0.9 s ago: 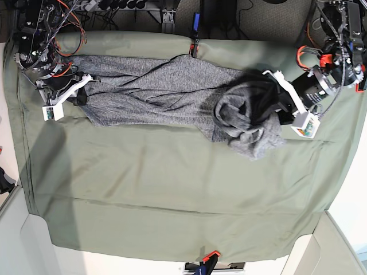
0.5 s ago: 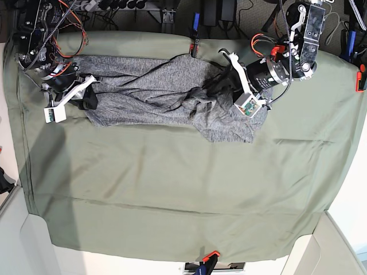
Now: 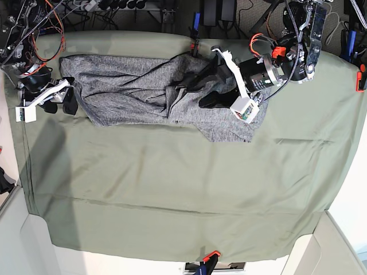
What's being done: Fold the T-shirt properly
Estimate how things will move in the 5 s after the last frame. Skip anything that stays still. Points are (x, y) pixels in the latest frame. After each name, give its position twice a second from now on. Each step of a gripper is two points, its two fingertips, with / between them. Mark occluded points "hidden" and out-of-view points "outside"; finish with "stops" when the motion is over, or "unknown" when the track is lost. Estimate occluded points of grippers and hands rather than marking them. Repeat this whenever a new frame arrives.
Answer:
grey T-shirt: (168, 95) (169, 95) (169, 95) (143, 100) (130, 101) (153, 101) (162, 101) stops
robot's left gripper: (200, 102)/(187, 87) (220, 116)/(206, 103) (262, 129)/(247, 119) (283, 125)/(268, 116) (283, 120)/(268, 111) (286, 123)/(272, 113) (286, 123)/(271, 114) (286, 123)/(271, 114) (285, 123)/(271, 114) (276, 114)/(265, 106) (191, 55)/(190, 54)
robot's right gripper: (70, 115)/(54, 114) (81, 107)/(65, 106) (86, 101)/(85, 101) (38, 125)/(37, 124) (44, 133)/(44, 133) (172, 136)/(171, 136) (228, 111)/(211, 122) (153, 148)/(153, 148) (151, 115)/(151, 115) (202, 89)/(202, 89) (119, 164)/(119, 164)

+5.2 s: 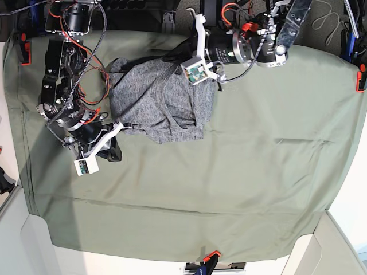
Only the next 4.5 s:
grey T-shirt: (162, 99) (162, 100) (173, 101) (174, 101) (188, 111) (195, 116) stops
robot's left gripper: (165, 55)/(164, 54) (184, 70)/(184, 70) (215, 85)/(214, 84) (211, 106)/(211, 105) (213, 146)/(212, 145) (213, 150)/(212, 149) (244, 142)/(244, 142) (272, 74)/(272, 74) outside outside
robot's right gripper: (116, 161)/(116, 161) (123, 157)/(123, 157) (138, 148)/(138, 148) (141, 123)/(141, 123) (148, 119)/(148, 119) (169, 113)/(169, 113) (116, 128)/(116, 128) (81, 75)/(81, 75) (91, 1)/(91, 1) outside

